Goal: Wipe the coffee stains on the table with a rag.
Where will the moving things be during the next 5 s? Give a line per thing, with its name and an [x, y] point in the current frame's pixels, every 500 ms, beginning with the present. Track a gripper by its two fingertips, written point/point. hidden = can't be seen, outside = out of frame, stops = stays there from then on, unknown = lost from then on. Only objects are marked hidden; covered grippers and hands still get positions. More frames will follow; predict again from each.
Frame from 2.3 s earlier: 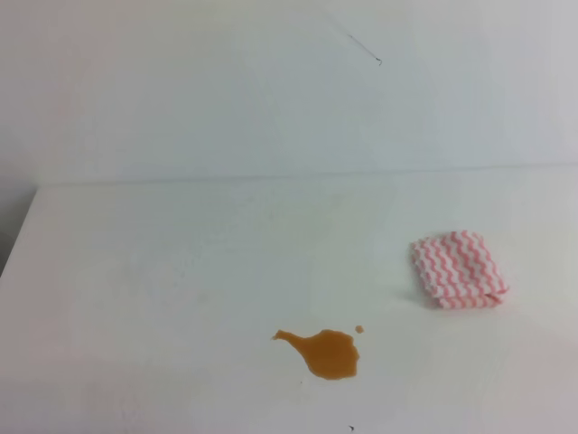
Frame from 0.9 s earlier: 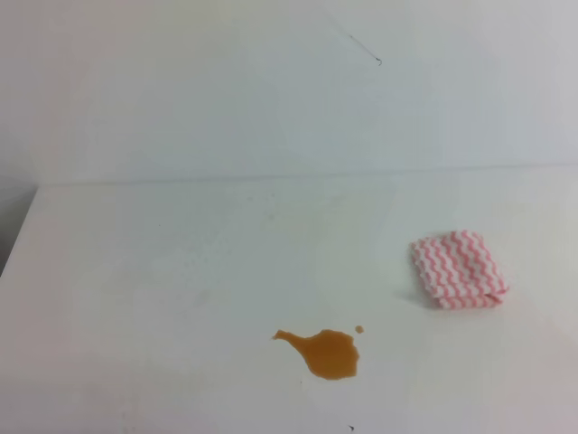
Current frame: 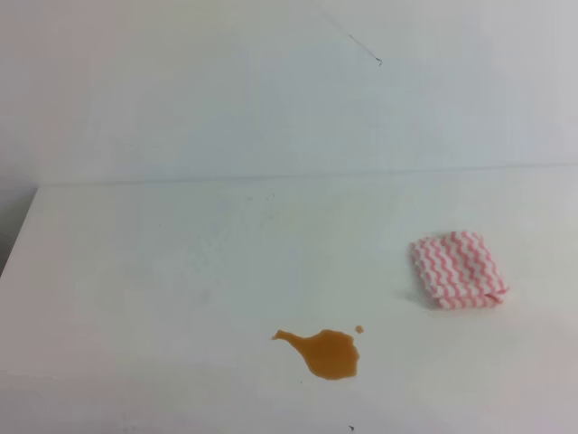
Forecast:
pink and white striped rag: [460, 270] [460, 270] [460, 270] [460, 270] [460, 270] [457, 272] [429, 282] [324, 319] [272, 341] [354, 353] [445, 310]
robot's right gripper: outside outside outside outside [486, 245]/[526, 217] [456, 265]/[490, 242] [432, 293]/[444, 283] [320, 311]/[322, 307] [262, 339]/[265, 336] [353, 354]/[355, 351] [449, 300]/[452, 298]

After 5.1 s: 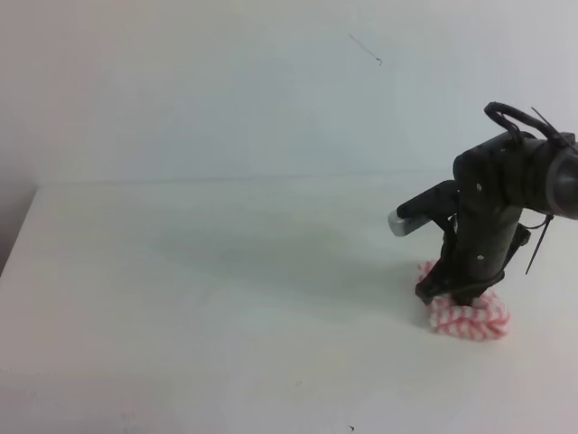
pink and white striped rag: [463, 301] [309, 355] [353, 387] [463, 322] [455, 316] [446, 310] [436, 308] stops
robot's right gripper: [445, 298]/[448, 296] [291, 357]/[294, 354] [365, 371]/[367, 367] [441, 329]/[445, 327] [348, 324]/[351, 322] [416, 234]/[419, 233] [432, 272]/[463, 263] [486, 179]/[514, 167] outside outside outside

